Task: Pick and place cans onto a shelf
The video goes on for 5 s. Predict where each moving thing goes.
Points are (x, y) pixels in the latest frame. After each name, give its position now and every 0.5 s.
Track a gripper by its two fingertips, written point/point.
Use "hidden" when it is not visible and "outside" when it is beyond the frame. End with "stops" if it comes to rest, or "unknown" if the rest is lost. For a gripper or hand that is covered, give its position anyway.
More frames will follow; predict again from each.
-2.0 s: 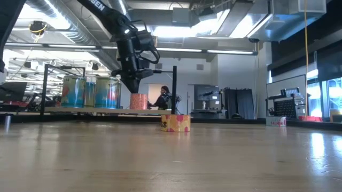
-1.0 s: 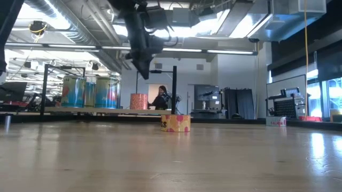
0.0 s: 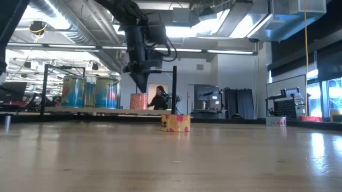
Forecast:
robot's left gripper: (145, 92)/(145, 92) (142, 94)/(142, 94) (139, 94)/(139, 94) (155, 71)/(155, 71) (170, 17)/(170, 17) outside outside outside outside outside outside

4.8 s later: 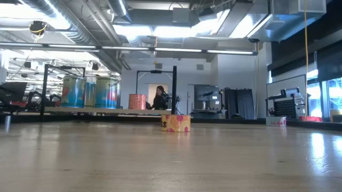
yellow black beans can: hidden hidden hidden hidden hidden hidden hidden hidden (329, 47) (251, 76) (223, 120)
robot's right gripper: outside outside outside outside outside outside outside outside (330, 50)/(330, 51) (245, 71)/(245, 72) (217, 106)/(217, 106)

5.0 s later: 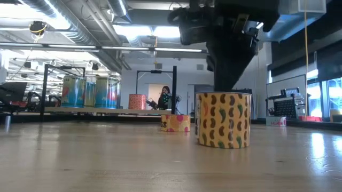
yellow black beans can: (223, 120) (231, 121) (232, 121) (233, 122) (233, 122) (233, 122) (233, 122) (233, 122) (233, 121) (233, 119) (234, 117)
robot's left gripper: outside outside outside outside outside (199, 3)/(195, 1) (218, 69)/(214, 69) (239, 71)/(237, 71) (235, 84)/(233, 86) (238, 105)/(235, 108) (233, 111)/(231, 114)
robot's right gripper: (217, 106)/(217, 106) (224, 106)/(223, 108) (236, 24)/(231, 31) outside outside outside outside stops

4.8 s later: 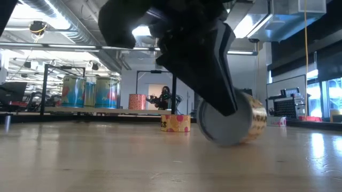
yellow black beans can: (232, 117) (236, 117) (240, 118) (246, 118) (258, 118) (270, 118) (272, 119) (272, 119) (263, 116) (259, 117) (256, 118)
robot's left gripper: (232, 112)/(230, 115) (233, 69)/(231, 69) (219, 66)/(218, 67) (214, 68)/(213, 70) (237, 68)/(237, 71) (241, 75)/(241, 78) (250, 83)/(251, 86) (241, 97)/(241, 101) (250, 89)/(252, 92) (243, 86)/(245, 89) (243, 87)/(246, 90)
robot's right gripper: outside outside outside outside (293, 75)/(288, 78) (292, 103)/(286, 106) (297, 102)/(290, 106) (295, 100)/(289, 104) (285, 100)/(280, 104) (283, 97)/(277, 101) (268, 91)/(264, 94)

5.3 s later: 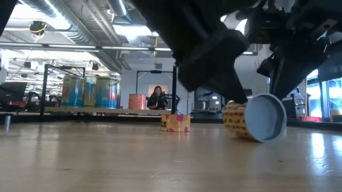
yellow black beans can: (255, 118) (248, 118) (245, 117) (240, 117) (234, 117) (237, 117) (237, 117) (233, 117) (229, 117) stops
robot's left gripper: (243, 95)/(245, 98) (245, 103)/(247, 106) (254, 70)/(259, 72) (243, 72)/(250, 72) (223, 85)/(228, 86) (182, 76)/(184, 77) (184, 80)/(185, 82) (202, 94)/(203, 96) (205, 102)/(206, 103) (197, 114)/(197, 115) (205, 111)/(205, 113)
robot's right gripper: (273, 103)/(270, 104) (267, 98)/(263, 99) (234, 94)/(231, 94) (230, 103)/(226, 103) (245, 96)/(240, 98) (268, 79)/(261, 80) (288, 81)/(280, 82) (274, 97)/(268, 96) (259, 110)/(255, 107) (256, 107)/(253, 105) (253, 106)/(250, 104)

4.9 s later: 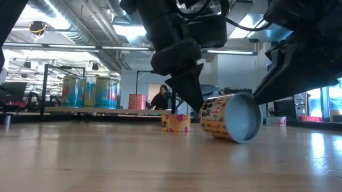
yellow black beans can: (231, 117) (225, 114) (223, 113) (220, 99) (215, 77) (197, 31) (177, 5) (223, 29) (263, 60) (279, 115) (289, 121)
robot's left gripper: (203, 112)/(203, 113) (212, 108)/(212, 109) (210, 109)/(211, 110) (207, 105)/(208, 106) (196, 81)/(197, 82) (169, 27)/(169, 27) outside outside outside stops
robot's right gripper: (253, 105)/(251, 103) (246, 114)/(244, 111) (239, 113)/(238, 112) (238, 103)/(237, 103) (233, 81)/(233, 81) (216, 30)/(216, 31) outside (236, 30)/(235, 31) (262, 54)/(261, 55) (270, 104)/(269, 104) (275, 111)/(270, 112)

